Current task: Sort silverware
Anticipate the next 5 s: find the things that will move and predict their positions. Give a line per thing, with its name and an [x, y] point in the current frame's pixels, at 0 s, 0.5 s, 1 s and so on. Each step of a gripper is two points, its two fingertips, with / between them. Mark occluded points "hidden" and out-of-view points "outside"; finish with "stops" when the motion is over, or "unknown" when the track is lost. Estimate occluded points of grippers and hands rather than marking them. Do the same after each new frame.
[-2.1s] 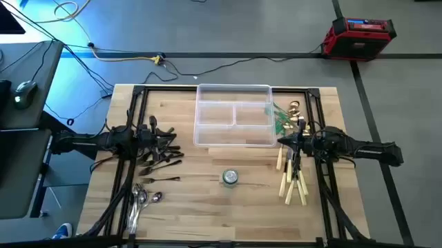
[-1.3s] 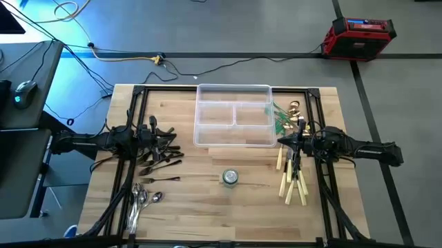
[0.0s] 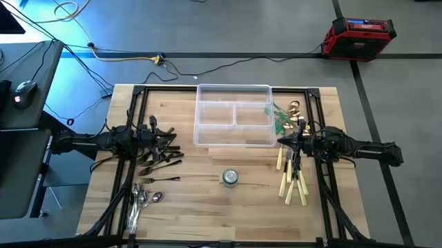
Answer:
robot's left gripper: [176, 136]/[176, 136] [176, 136]/[176, 136] [176, 136]/[176, 136] [176, 135]/[176, 135] [175, 135]/[175, 135] [185, 140]/[185, 140] [189, 139]/[189, 139] [189, 141]/[189, 141] stops
robot's right gripper: [277, 141]/[277, 141] [277, 141]/[277, 141] [303, 136]/[303, 136] [292, 124]/[292, 124] [275, 126]/[275, 126] [281, 157]/[281, 157] [274, 165]/[280, 163] [276, 160]/[283, 158] [280, 156]/[286, 155] [281, 157]/[282, 156] [294, 152]/[294, 152]

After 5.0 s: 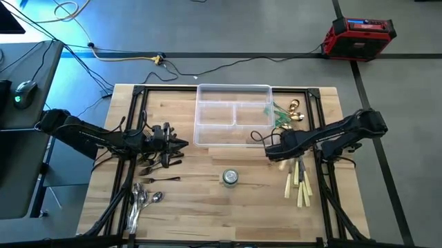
cream-handled knife: [288, 151] [283, 151] hidden hidden hidden [280, 158] hidden hidden [249, 136] stops
robot's right gripper: [295, 151]/[295, 151] [285, 145]/[285, 145] [271, 158]/[276, 157] [270, 157]/[277, 156] [274, 167]/[281, 165] [275, 168]/[279, 167] [289, 168]/[290, 168] [280, 151]/[281, 150] [251, 138]/[251, 137] [255, 142]/[255, 141] [259, 138]/[259, 134]

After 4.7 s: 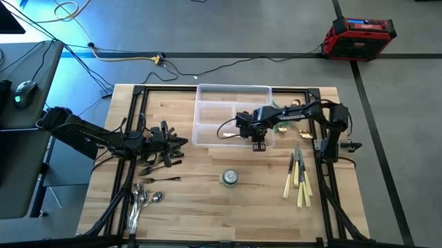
cream-handled knife: [289, 176] [289, 176] [289, 176] [289, 176] [289, 176] [289, 176] [289, 176] [289, 176] [289, 176] [285, 170] [262, 146]
robot's right gripper: [256, 139]/[256, 136] [263, 137]/[263, 132] [249, 155]/[249, 152] [246, 149]/[247, 147] [247, 150]/[247, 149] [272, 174]/[273, 173] [294, 185]/[298, 183] [282, 188]/[289, 187] [285, 188]/[291, 187] [287, 185]/[289, 184] [274, 158]/[275, 156]

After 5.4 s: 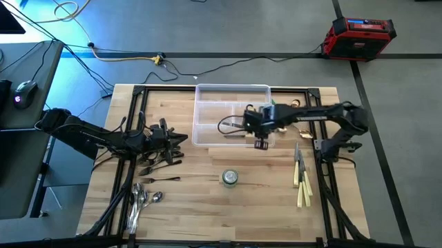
cream-handled knife: [244, 127] [245, 134] [245, 135] [245, 135] [245, 135] [245, 135] [245, 135] [245, 135] [245, 135] [245, 136] [242, 138]
cream-handled knife: [297, 165] [297, 165] [297, 165] [297, 165] [297, 165] [297, 164] [296, 164] [281, 149] [257, 134] [248, 135] [246, 137]
robot's right gripper: [258, 134]/[258, 132] [259, 137]/[258, 133] [260, 132]/[261, 126] [273, 173]/[277, 168] [291, 174]/[296, 171] [292, 175]/[298, 173] [293, 174]/[294, 174] [282, 151]/[283, 150] [258, 135]/[258, 134] [255, 136]/[255, 134] [257, 130]/[257, 127]

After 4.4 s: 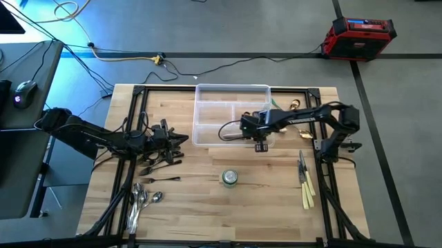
cream-handled knife: [246, 138] [244, 141] [243, 143] [241, 146] [242, 145] [244, 143] stops
cream-handled knife: [245, 135] [243, 138] [240, 141] [238, 143] [239, 142] [241, 141] stops
cream-handled knife: [249, 134] [246, 136] [244, 138] [241, 140] [242, 139] stops
robot's right gripper: [256, 136]/[256, 135] [256, 133]/[256, 131] [252, 126]/[252, 123] [246, 128]/[246, 124] [244, 132]/[245, 127] [248, 128]/[249, 126] [248, 129]/[250, 123] [249, 129]/[251, 122] [249, 123]/[251, 116] [262, 155]/[267, 149] [293, 188]/[300, 184]

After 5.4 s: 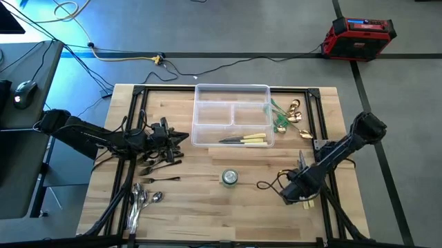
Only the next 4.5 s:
cream-handled knife: [303, 185] [298, 187] [285, 178] [257, 152] [242, 136] stops
robot's right gripper: [298, 198]/[306, 195] [296, 200]/[302, 198] [290, 190]/[291, 190] [261, 151]/[262, 150] [254, 138]/[254, 136] [257, 140]/[257, 136] [260, 135]/[261, 129] [273, 180]/[275, 174] [303, 184]/[308, 180] [300, 188]/[305, 185]

